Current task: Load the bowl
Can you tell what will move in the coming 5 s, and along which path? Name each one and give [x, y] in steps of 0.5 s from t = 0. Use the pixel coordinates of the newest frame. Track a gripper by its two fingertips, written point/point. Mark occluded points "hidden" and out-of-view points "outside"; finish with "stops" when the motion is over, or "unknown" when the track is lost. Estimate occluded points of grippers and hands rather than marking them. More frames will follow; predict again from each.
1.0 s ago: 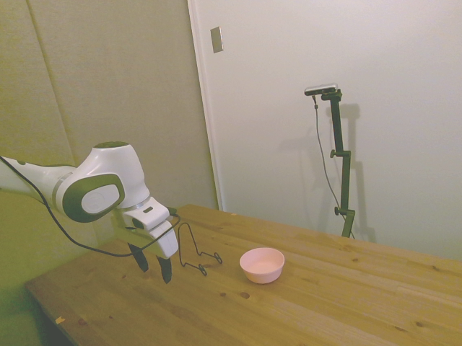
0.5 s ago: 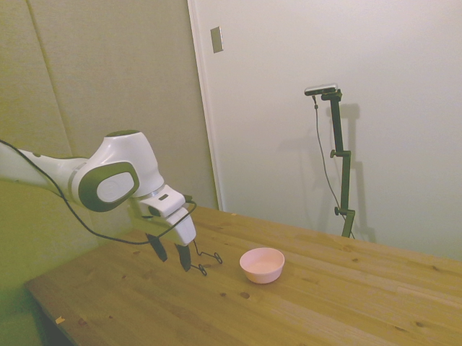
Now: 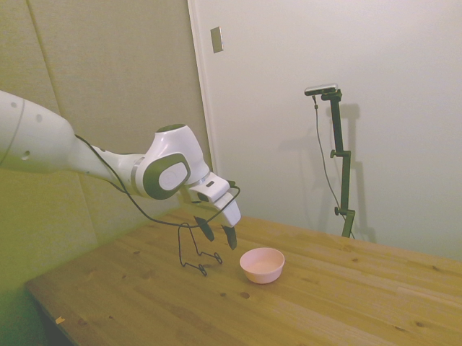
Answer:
pink bowl: [262, 265] [262, 265] [262, 265] [262, 265] [261, 265] [261, 263] [233, 235] [219, 238] [202, 235] [198, 234] [196, 238]
gripper: [232, 245]/[213, 237] [248, 247]/[230, 239] [255, 260]/[238, 251] [253, 261]/[239, 254] [253, 265]/[245, 261] [249, 256]/[249, 256] [230, 233]/[230, 233] [209, 231]/[209, 231] [191, 220]/[191, 220] [185, 218]/[185, 218] [185, 221]/[185, 221]

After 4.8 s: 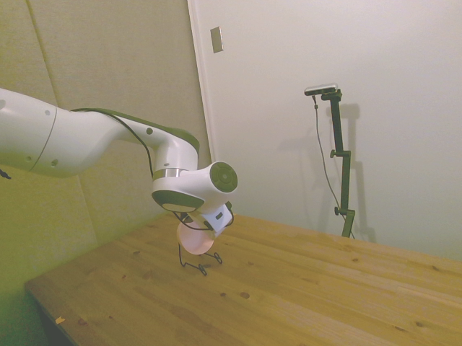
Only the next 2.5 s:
pink bowl: [196, 236] [196, 241] [195, 246] stops
gripper: [185, 219]/[185, 219] [185, 225]/[185, 225] [185, 229]/[185, 229] [185, 229]/[183, 226] [194, 230]/[184, 219] [218, 240]/[202, 221]

